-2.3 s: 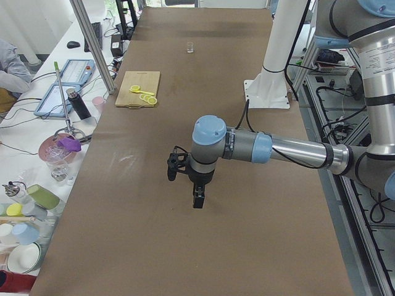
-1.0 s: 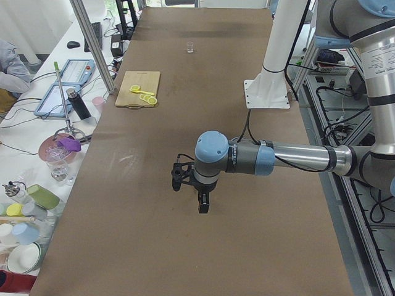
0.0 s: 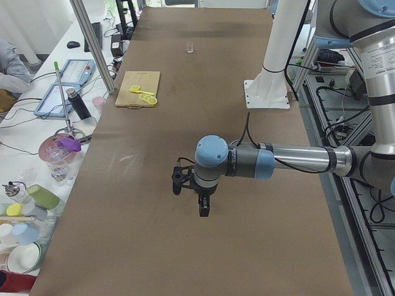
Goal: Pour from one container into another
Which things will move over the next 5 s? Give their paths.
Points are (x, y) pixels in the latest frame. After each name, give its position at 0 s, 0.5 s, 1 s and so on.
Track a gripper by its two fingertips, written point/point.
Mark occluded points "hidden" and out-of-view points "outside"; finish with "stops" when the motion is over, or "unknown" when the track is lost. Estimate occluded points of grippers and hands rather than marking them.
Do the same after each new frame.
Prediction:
robot's left gripper: (202, 213)/(202, 190) (202, 212)/(202, 190) (202, 213)/(202, 190) (203, 210)/(202, 187) (203, 209)/(203, 187) (204, 210)/(203, 187) (204, 210)/(203, 187) (198, 208)/(201, 186) (187, 206)/(196, 187) (184, 202)/(191, 183) (185, 196)/(191, 176)
robot's right gripper: (195, 0)/outside (195, 0)/outside (195, 0)/outside (193, 0)/outside (189, 4)/outside (187, 8)/(185, 5) (186, 11)/(181, 7) (185, 17)/(178, 14) (185, 26)/(176, 23) (189, 29)/(179, 27) (193, 34)/(182, 33)

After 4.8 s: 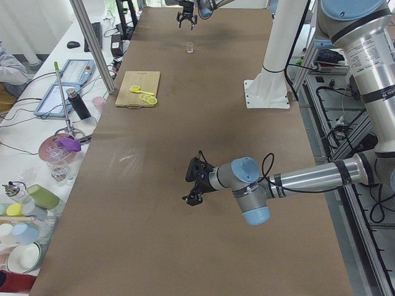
robot's left gripper: (184, 198)/(190, 179) (189, 188)/(195, 169) (188, 177)/(195, 159) (192, 175)/(199, 156) (197, 172)/(204, 154) (197, 172)/(203, 154) (197, 172)/(203, 154) (196, 173)/(201, 155) (198, 175)/(202, 157) (201, 180)/(203, 162) (203, 182)/(205, 165)
robot's right gripper: (192, 32)/(181, 30) (196, 38)/(185, 37) (199, 43)/(188, 42) (194, 46)/(183, 45) (191, 47)/(180, 46) (193, 48)/(182, 47) (195, 50)/(184, 49) (195, 51)/(185, 51) (195, 52)/(186, 51) (193, 52)/(187, 52) (188, 47)/(183, 47)

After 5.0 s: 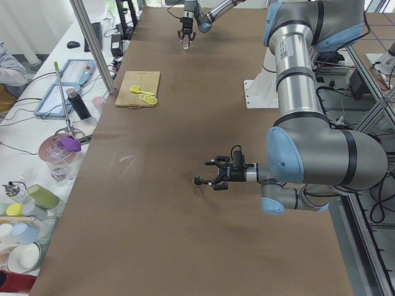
small clear glass cup: (186, 44) (180, 40) (174, 36) (172, 33) (174, 31) (176, 28) (178, 26) stops
robot's left gripper: (203, 181)/(205, 164) (204, 183)/(206, 167) (204, 186)/(207, 170) (205, 188)/(207, 172) (205, 190)/(207, 175) (202, 194)/(203, 178) (200, 196)/(201, 181) (200, 195)/(200, 181) (198, 195)/(199, 181) stops
robot's right gripper: (189, 48)/(183, 47) (181, 42)/(175, 41) (175, 39)/(170, 38) (176, 39)/(170, 37) (177, 35)/(171, 34) (180, 32)/(174, 31) (181, 30)/(175, 29) stops

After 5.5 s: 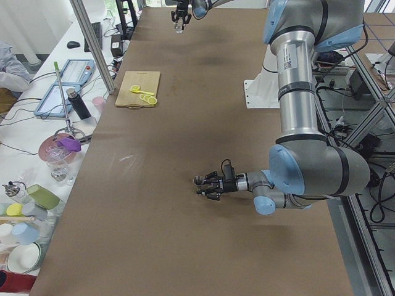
small clear glass cup: (179, 27) (179, 27) (179, 27) (181, 25) (185, 23) (190, 23) (193, 25) (193, 28) (191, 30) (189, 31) (187, 32)
steel jigger: (199, 186) (198, 181) (198, 176) (198, 160) (198, 141) (198, 119) (193, 99) (183, 84) (178, 74) (176, 68) (173, 62)
robot's left gripper: (197, 193)/(197, 184) (196, 191)/(196, 186) (196, 183)/(195, 179) (195, 166)/(195, 162) (196, 145)/(196, 141) (196, 121)/(196, 118) (192, 98)/(193, 96) (180, 88)/(181, 86) (175, 74)/(176, 72) (173, 67)/(174, 66) (172, 65)/(173, 63)
robot's right gripper: (183, 32)/(177, 31) (183, 32)/(177, 31) (183, 32)/(177, 31) (183, 30)/(177, 28) (187, 27)/(181, 26) (194, 28)/(188, 28) (198, 29)/(191, 29) (197, 33)/(190, 32) (195, 34)/(187, 33) (193, 35)/(186, 35) (192, 37)/(185, 36)

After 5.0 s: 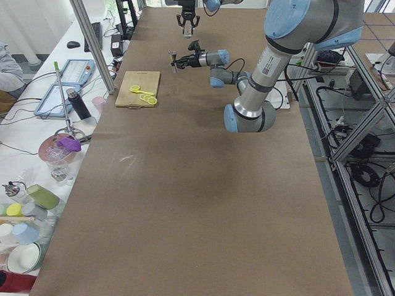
small clear glass cup: (188, 31) (186, 33) (181, 33) (175, 31) (170, 30) (170, 31) stops
steel jigger: (173, 62) (173, 59) (174, 57) (175, 55) stops
robot's left gripper: (172, 65)/(173, 63) (172, 62)/(173, 60) (172, 58)/(173, 57) stops
robot's right gripper: (192, 37)/(185, 36) (191, 38)/(184, 38) (185, 38)/(178, 38) (179, 35)/(172, 35) (174, 36)/(167, 36) stops

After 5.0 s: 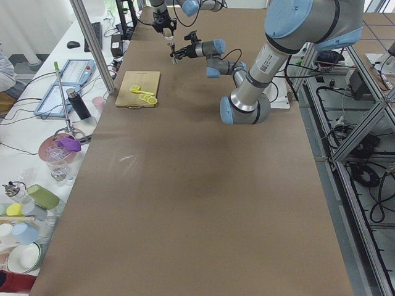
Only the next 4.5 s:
small clear glass cup: (168, 34) (171, 34) (173, 34) (172, 35) (171, 36) (170, 37) (169, 38) (168, 34) (167, 29) (166, 25)
robot's right gripper: (173, 37)/(166, 39) (177, 36)/(170, 38) (178, 36)/(171, 37) (178, 37)/(170, 38) (175, 36)/(168, 38) (174, 37)/(167, 39) (174, 37)/(167, 40) (173, 34)/(166, 37) (172, 32)/(165, 34) (171, 28)/(164, 29)

